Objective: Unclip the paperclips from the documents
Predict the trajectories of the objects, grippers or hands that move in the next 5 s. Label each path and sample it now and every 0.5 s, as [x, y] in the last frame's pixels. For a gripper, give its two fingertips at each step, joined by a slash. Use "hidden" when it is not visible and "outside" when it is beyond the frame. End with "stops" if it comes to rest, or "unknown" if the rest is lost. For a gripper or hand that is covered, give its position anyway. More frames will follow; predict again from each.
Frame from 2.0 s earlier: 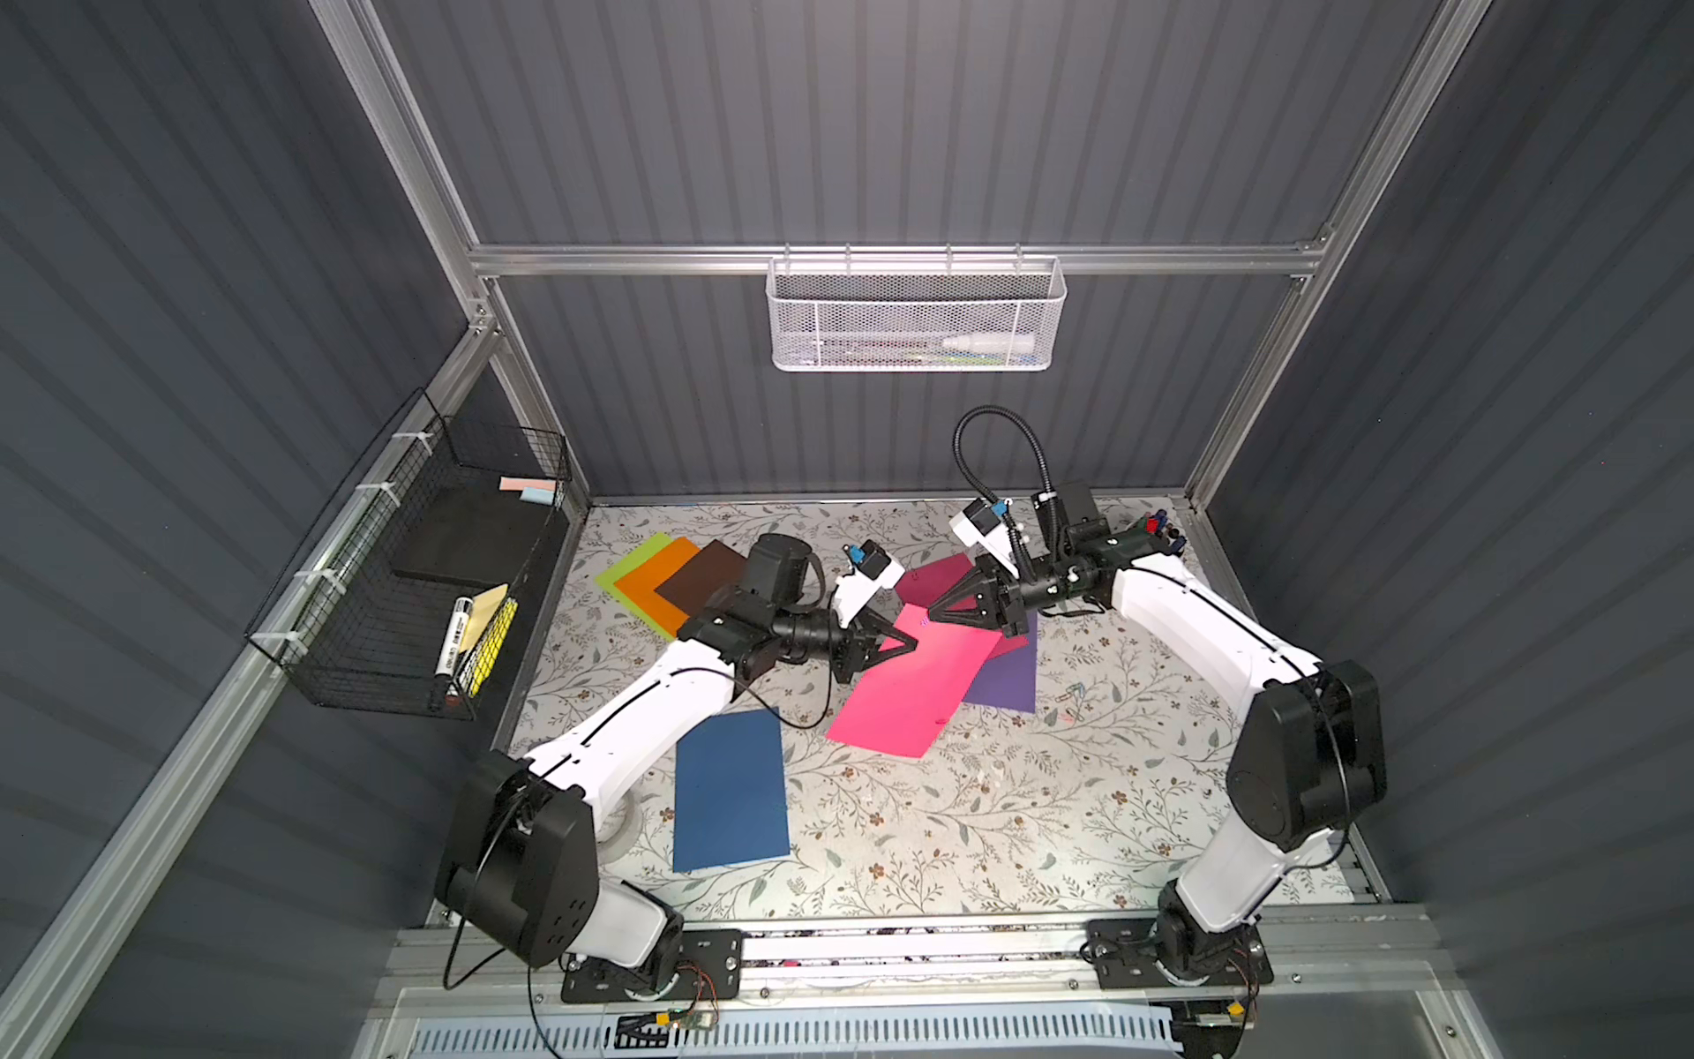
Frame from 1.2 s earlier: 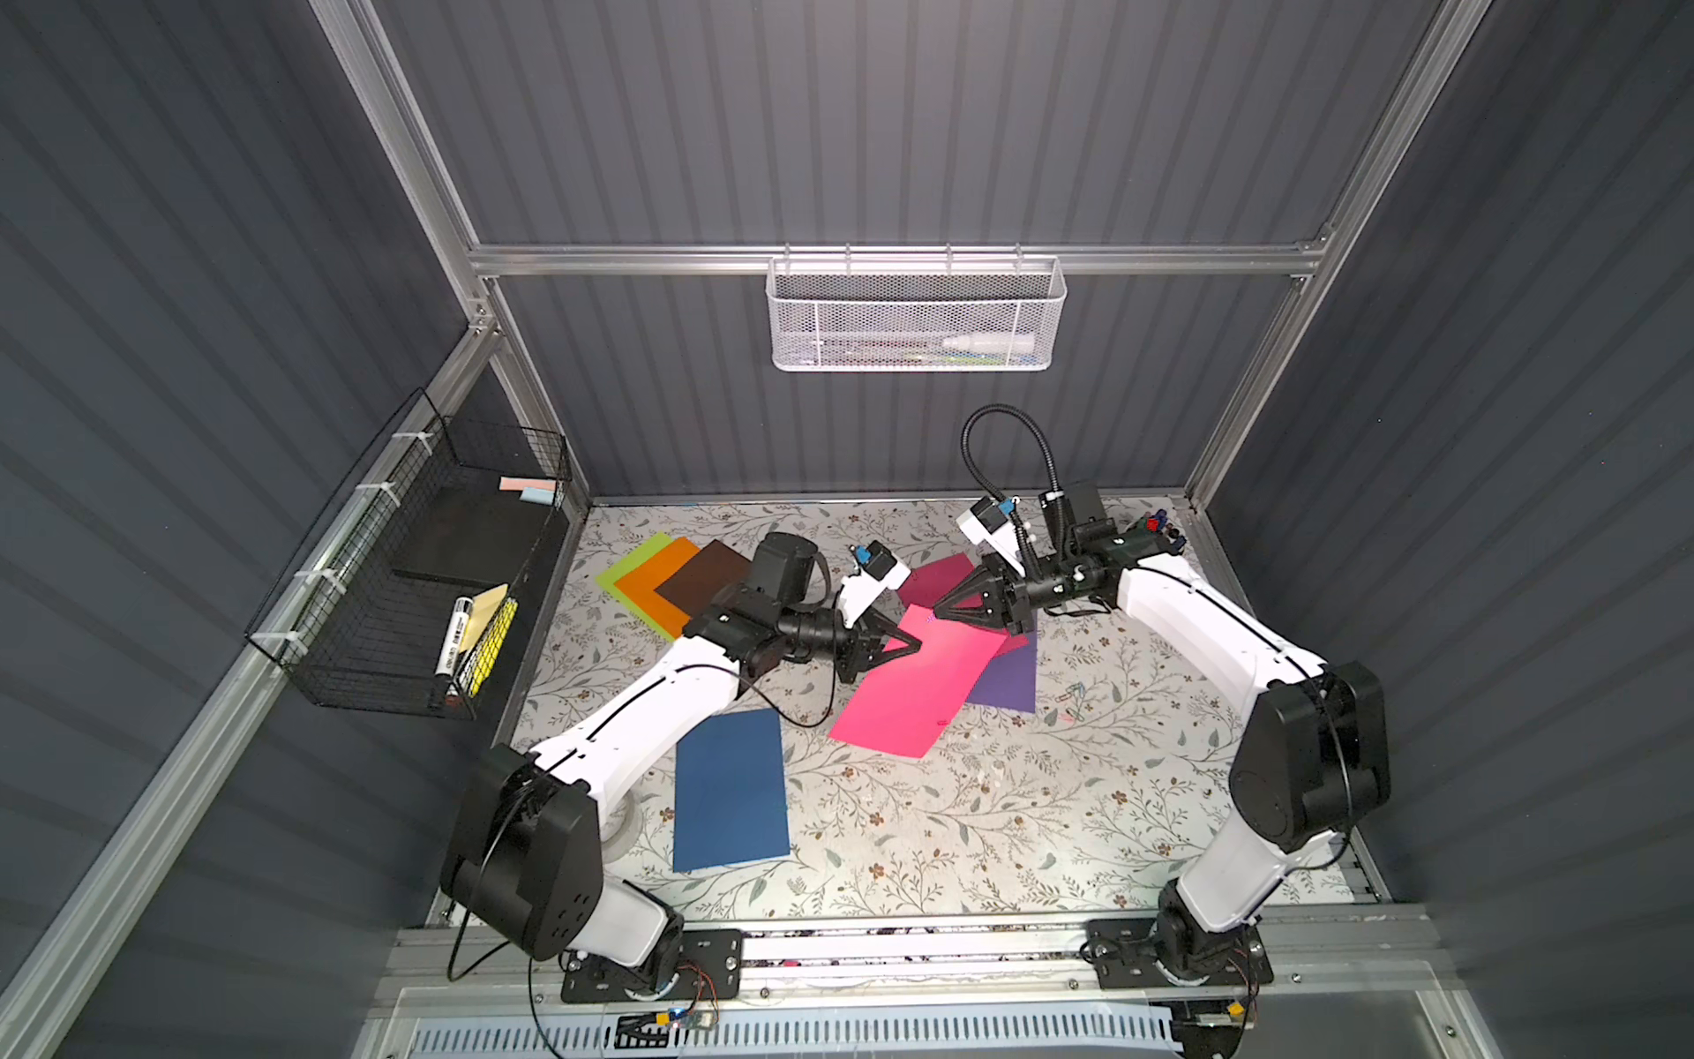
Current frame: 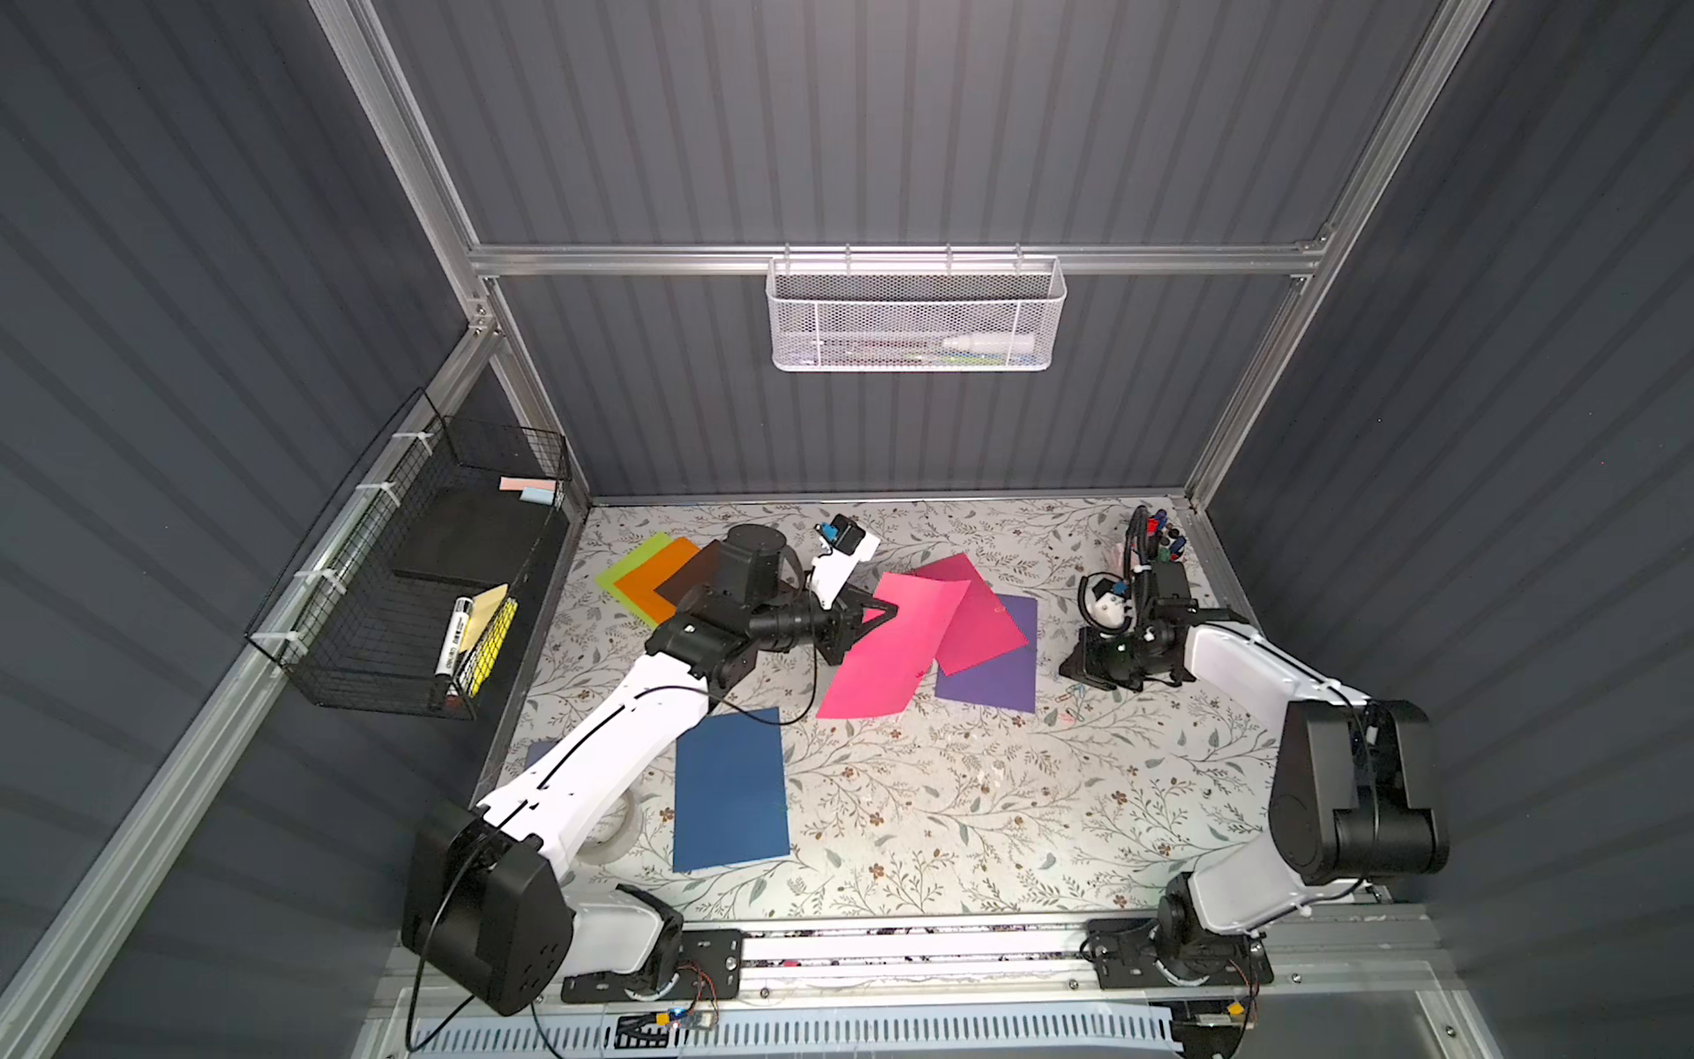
pink paper document: [892, 643] [895, 638] [908, 651] [912, 647] [915, 635] [909, 617] [902, 601] [898, 607] [899, 613] [891, 608] [872, 587]
left gripper: [897, 606]/[897, 612] [897, 601]/[897, 606] [908, 617]/[908, 622] [908, 615]/[908, 620] [908, 620]/[908, 626] [902, 614]/[902, 620] [892, 597]/[892, 602] [890, 600]/[890, 605] [892, 607]/[892, 613] [886, 605]/[886, 610] [869, 585]/[869, 590]
right gripper: [1061, 667]/[1061, 672] [1035, 659]/[1035, 667] [982, 609]/[971, 643] [962, 622]/[960, 632] [960, 616]/[960, 621] [959, 621]/[959, 629] [956, 643]/[956, 655] [953, 648]/[953, 654] [953, 651]/[953, 656] [955, 649]/[955, 654] [983, 644]/[983, 650]

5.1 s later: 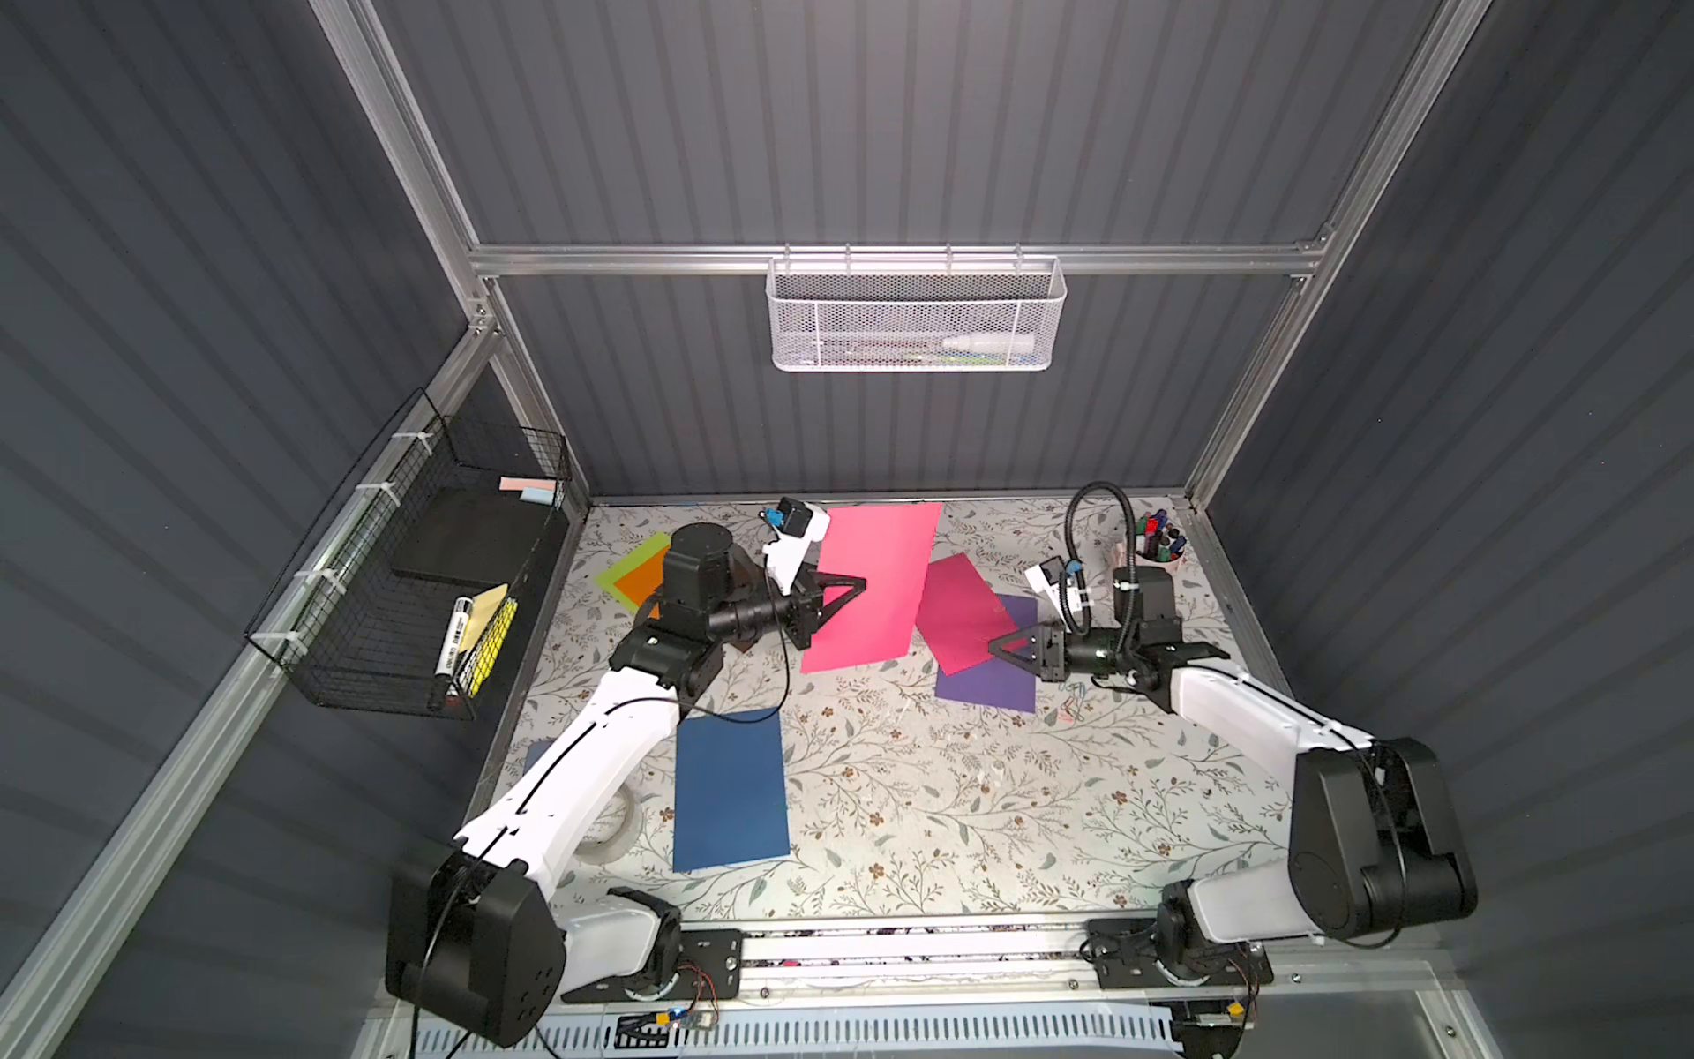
pink paper document: [868, 582] [783, 553] [741, 569] [731, 593] stops
pink paper document: [958, 612] [958, 612] [958, 612] [958, 612] [958, 612] [938, 627] [911, 677] stops
purple paper document: [987, 651] [987, 651] [987, 651] [987, 651] [987, 651] [970, 665] [949, 710] stops
left gripper: [865, 580]/[865, 585] [786, 545]/[786, 551] [738, 559]/[738, 564] [717, 564]/[728, 588] [694, 537]/[712, 569] [720, 540]/[736, 574] [757, 546]/[769, 581] [816, 586]/[826, 623] [862, 638]/[868, 678] [871, 654]/[879, 691] [876, 643]/[884, 678]
right gripper: [990, 643]/[990, 649] [1061, 686]/[1064, 691] [1077, 699]/[1083, 710] [1048, 665]/[1043, 691] [956, 627]/[953, 659] [905, 650]/[902, 679] [878, 698]/[873, 730] [918, 642]/[906, 676] [919, 604]/[910, 633] [911, 620]/[905, 649] [900, 627]/[892, 654]

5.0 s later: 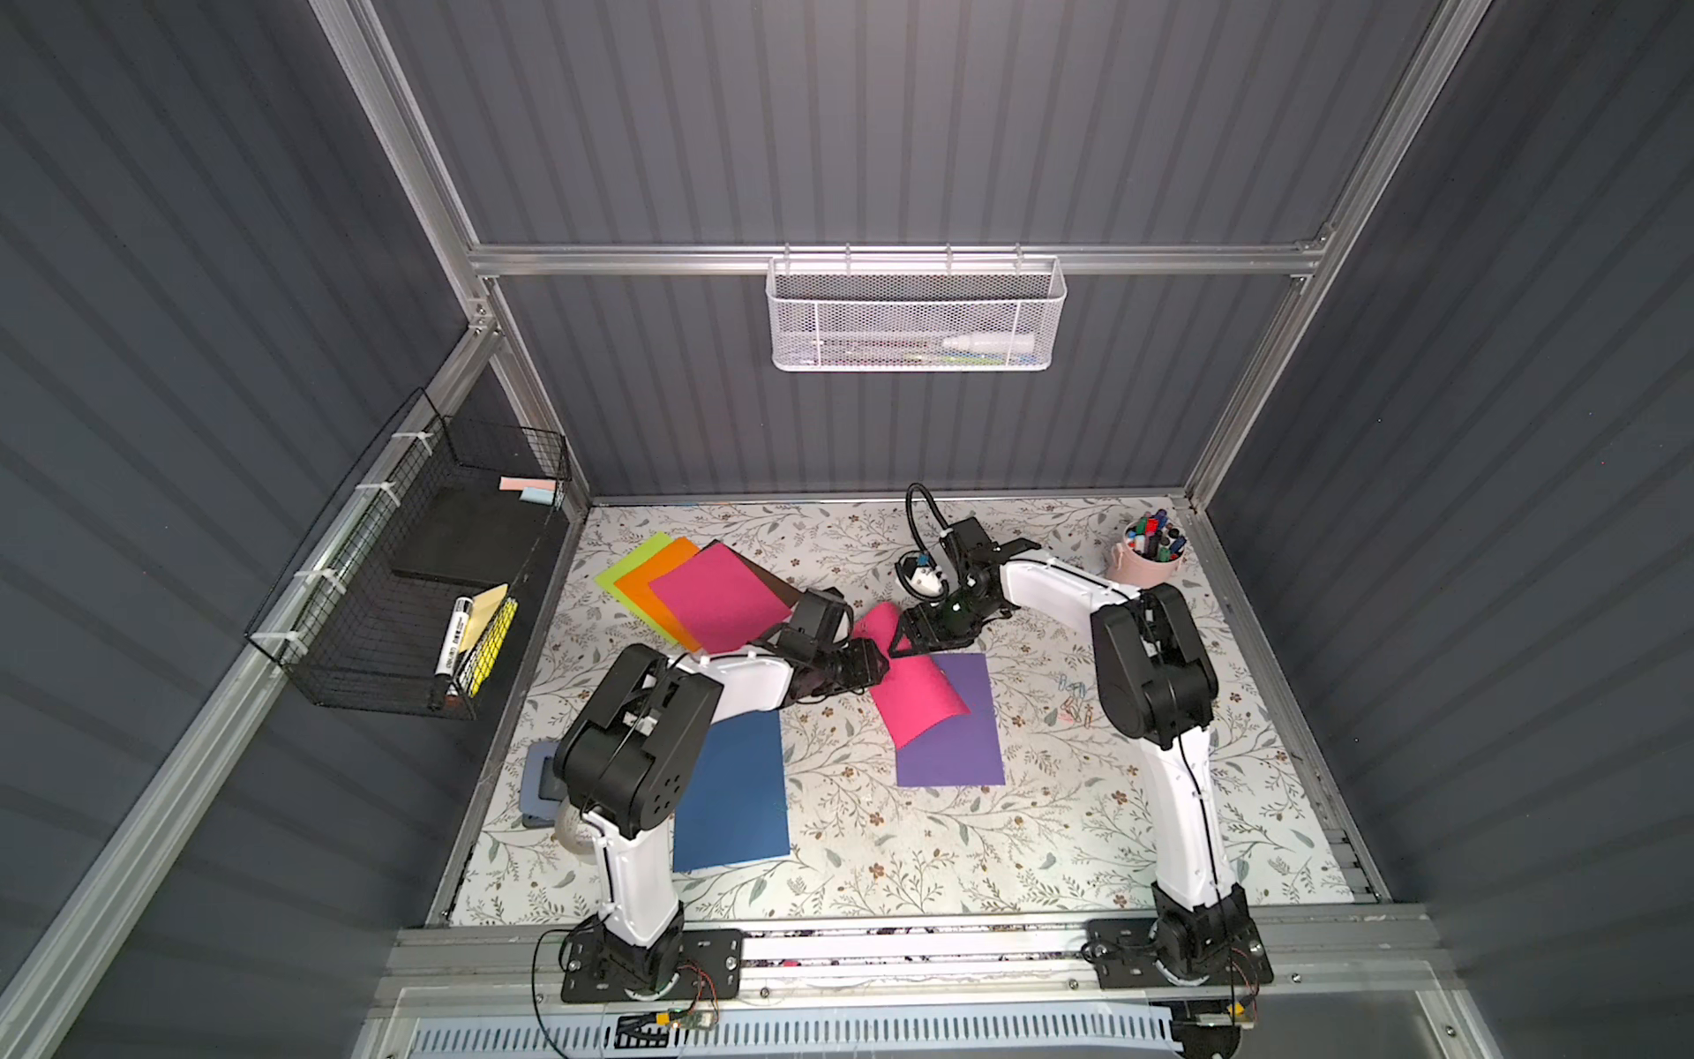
pink paper document: [908, 675] [905, 672] [912, 622] [924, 609] [921, 617] [916, 622] [901, 637] [902, 636] [889, 629] [909, 659] [913, 668]
left gripper: [876, 643]/[884, 678] [876, 643]/[884, 678] [881, 635]/[886, 669] [905, 614]/[908, 635] [900, 609]/[900, 622] [903, 604]/[903, 612] [885, 599]/[885, 604] [884, 593]/[884, 599] [884, 597]/[884, 603] [906, 630]/[906, 635] [912, 639]/[912, 645]
right gripper: [900, 627]/[892, 654] [900, 633]/[892, 654] [902, 597]/[901, 608] [916, 588]/[916, 593] [916, 598]/[916, 604] [905, 604]/[905, 609] [893, 614]/[893, 619] [899, 632]/[899, 644] [968, 596]/[952, 626] [948, 573]/[946, 605] [932, 591]/[932, 615]

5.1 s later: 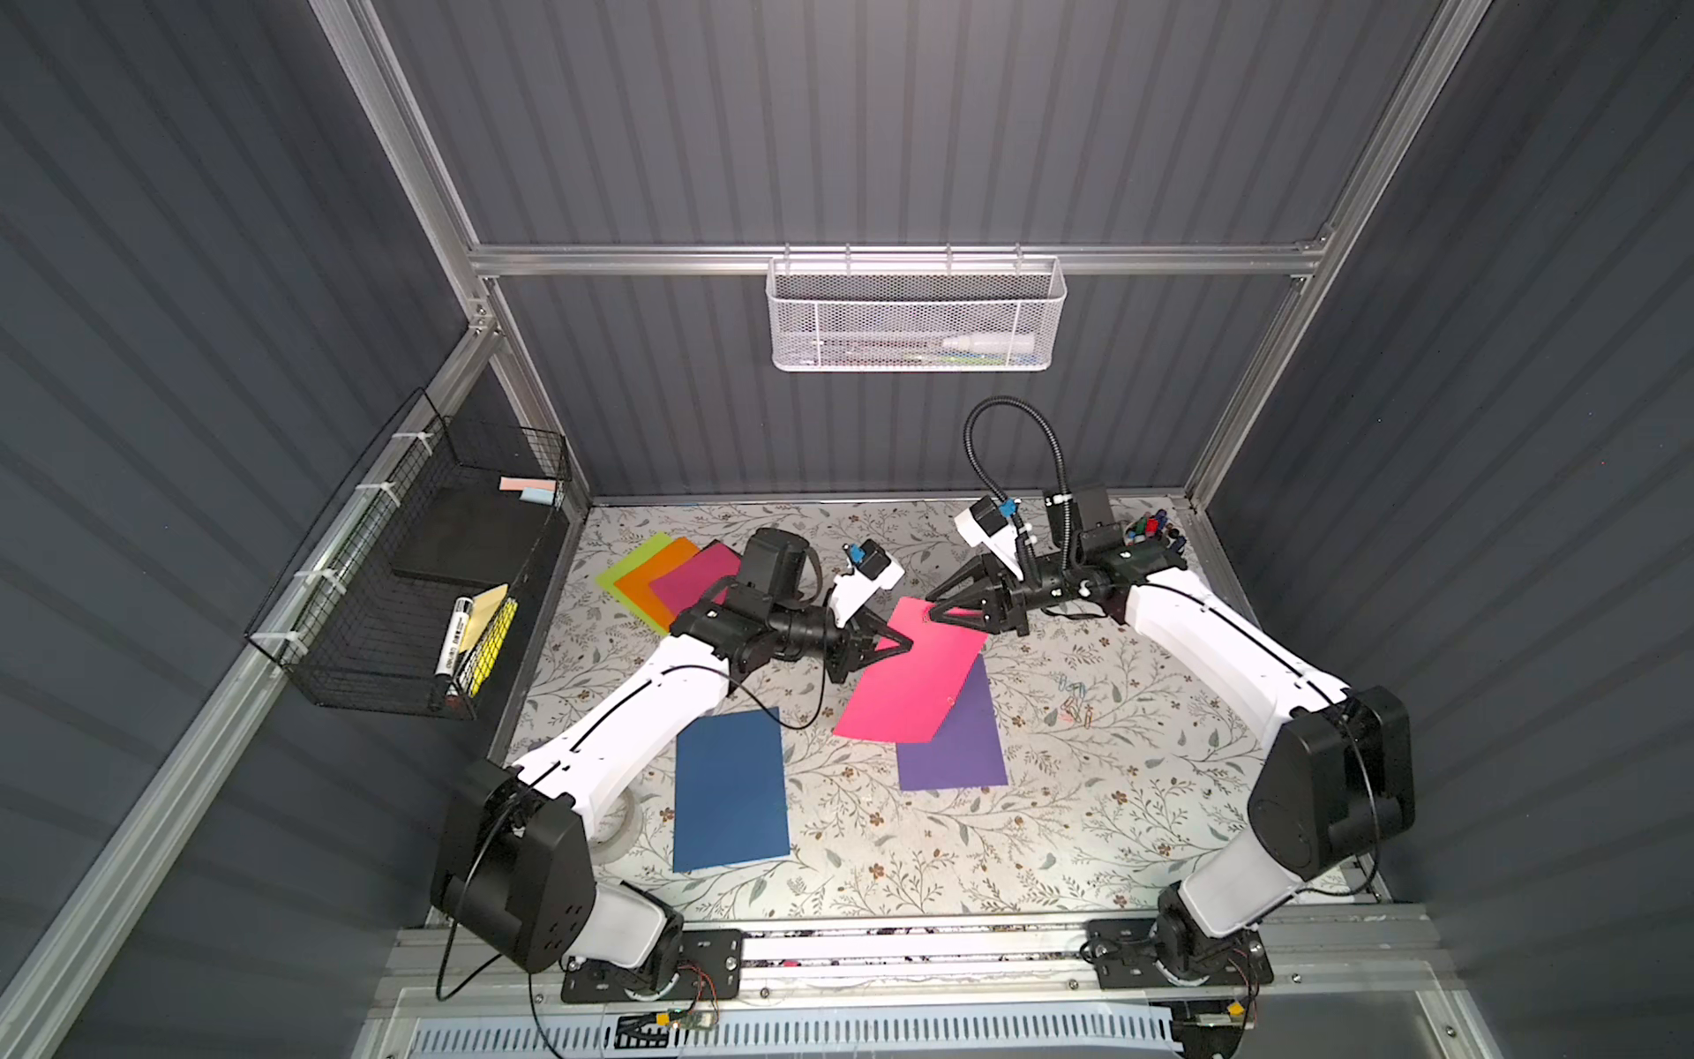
pink paper document: [913, 670] [917, 666] [921, 672] [920, 672] [916, 671] [917, 644] [921, 627] [919, 640] [923, 647] [919, 630] [913, 606]
left gripper: [913, 641]/[913, 646] [914, 643]/[914, 649] [916, 645]/[916, 650] [918, 650]/[918, 656] [916, 644]/[916, 649] [915, 617]/[915, 623] [909, 601]/[909, 606] [903, 613]/[903, 618] [905, 618]/[905, 624] [900, 614]/[900, 619] [894, 606]/[894, 611]
right gripper: [929, 596]/[929, 617] [932, 612]/[932, 617] [936, 609]/[936, 614] [950, 599]/[950, 604] [988, 607]/[988, 612] [1025, 676]/[1026, 682] [1004, 659]/[1005, 672] [983, 617]/[976, 645] [962, 619]/[961, 628] stops

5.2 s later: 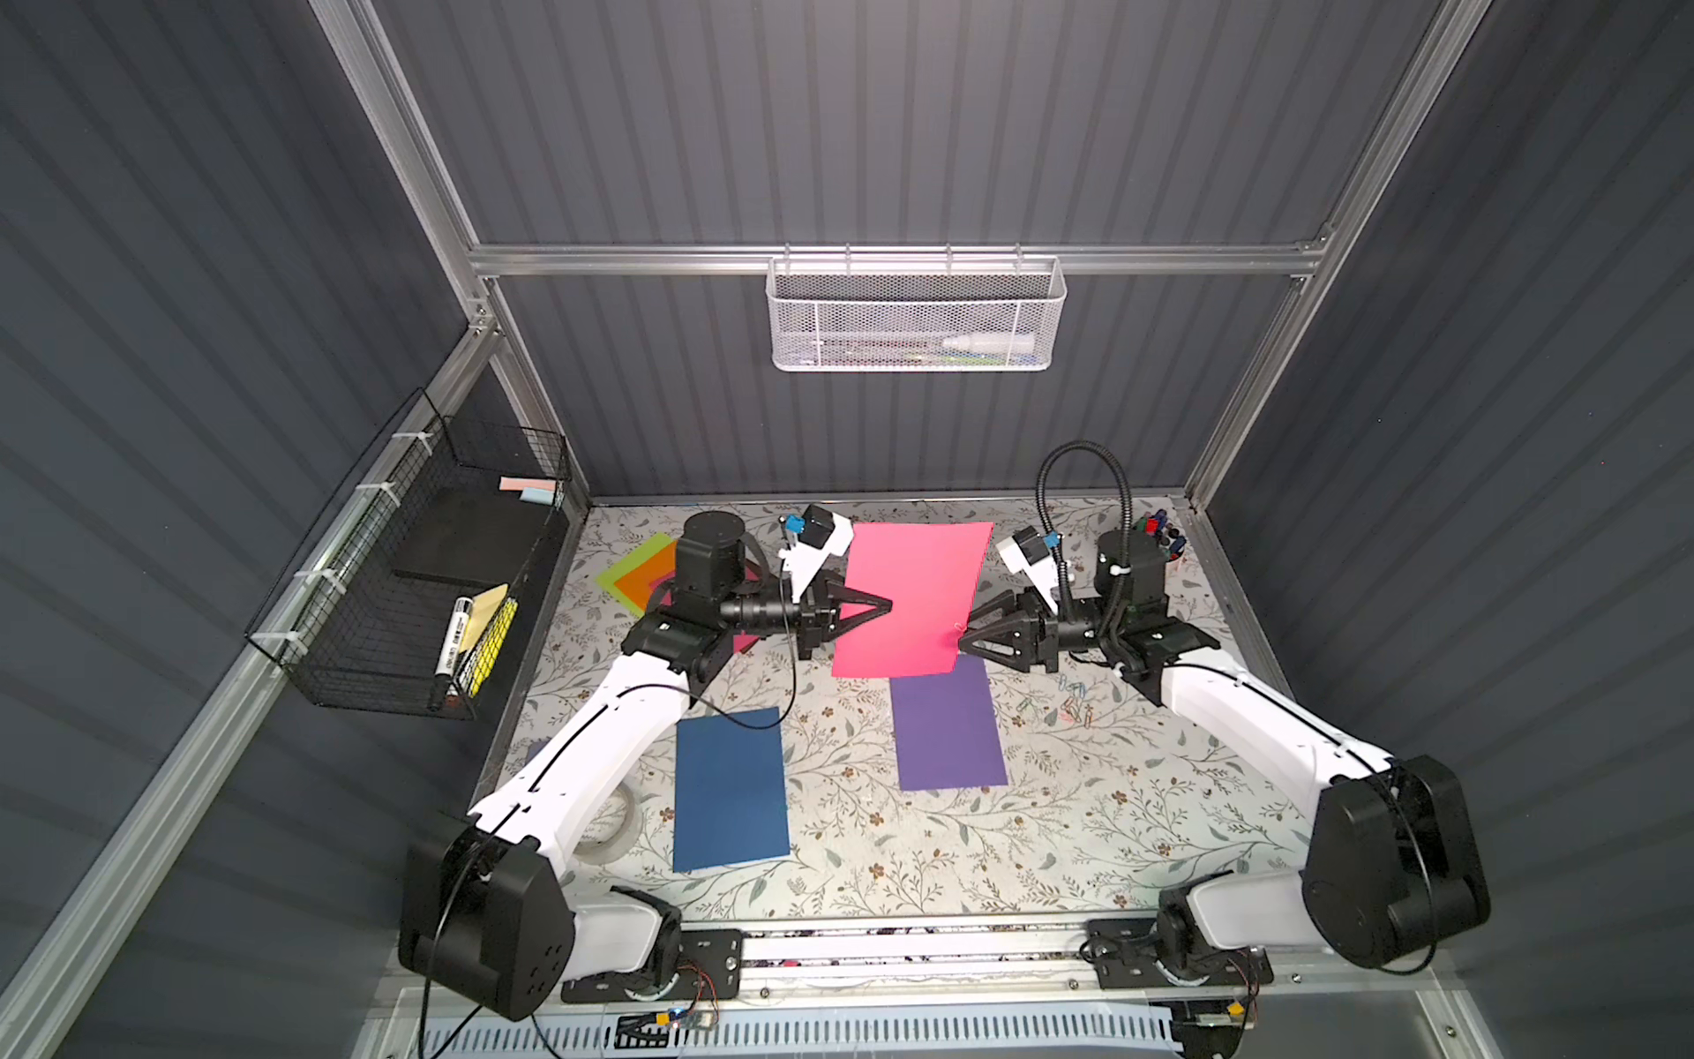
pink paper document: [911, 598] [911, 603] [911, 607] [899, 599] [868, 565] [807, 552] [747, 575] [733, 597] stops
left gripper: [892, 604]/[892, 609] [891, 604]/[891, 610] [888, 606]/[888, 611] [881, 599]/[881, 605] [858, 568]/[858, 573] [803, 550]/[803, 555] [741, 567]/[742, 575] [711, 574]/[718, 592] [740, 555]/[754, 591] [830, 595]/[838, 634] [864, 626]/[869, 664]
right gripper: [966, 620]/[958, 643] [957, 638]/[957, 645] [956, 641]/[956, 647] [961, 642]/[961, 647] [1000, 659]/[1000, 664] [1040, 682]/[1040, 690] [1047, 685]/[1044, 700] [1019, 670]/[1009, 695] [982, 664]/[974, 694] [965, 664]/[957, 696] [959, 662]/[951, 695]

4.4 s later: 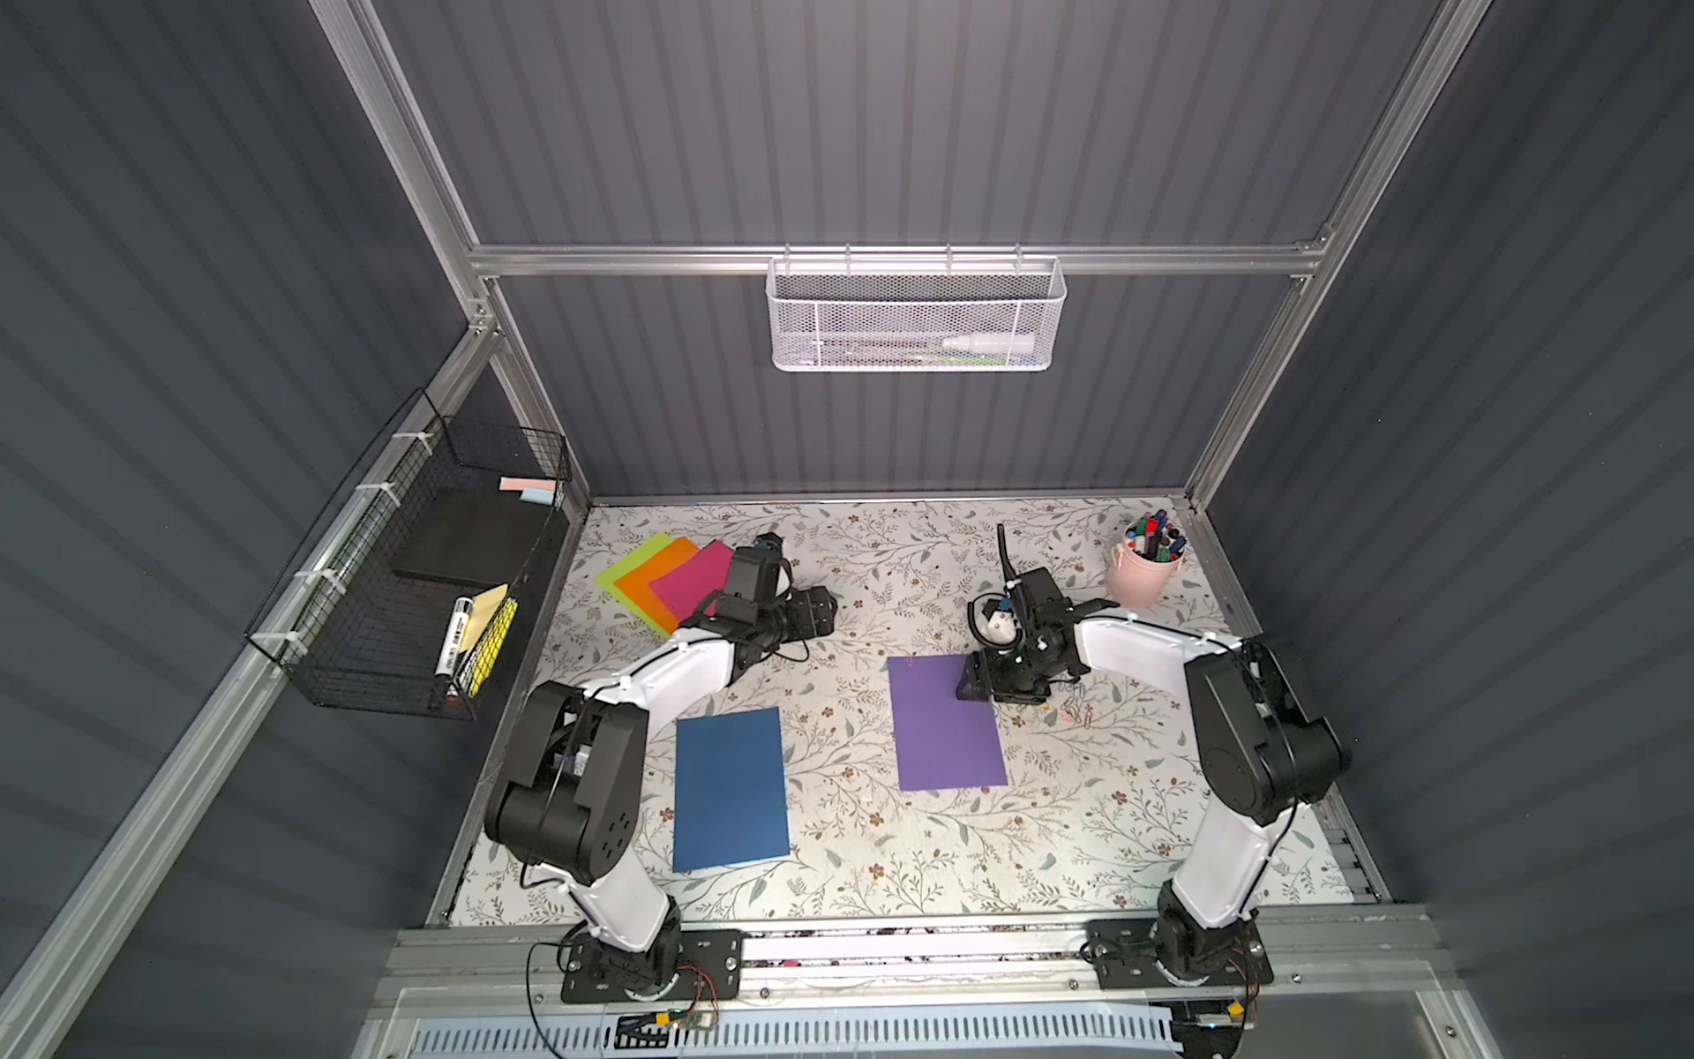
purple paper document: [948, 723] [942, 725] [936, 728] [934, 726] [932, 720] [924, 728] [938, 700] [929, 688] [926, 680] [914, 673] [902, 666]
left gripper: [826, 590]/[834, 630] [859, 622]/[865, 660] [893, 653]/[896, 690] [897, 656]/[899, 696] [897, 654]/[897, 694] [903, 657]/[903, 691] [915, 640]/[915, 667] [912, 636]/[912, 646] stops
right gripper: [966, 665]/[958, 696] [960, 662]/[952, 695] [954, 660]/[946, 694] [952, 654]/[943, 685] [937, 646]/[924, 678] [942, 662]/[929, 691] [938, 650]/[933, 660] [926, 639]/[926, 645] [921, 630]/[921, 635] [950, 610]/[943, 625] [979, 589]/[964, 614]

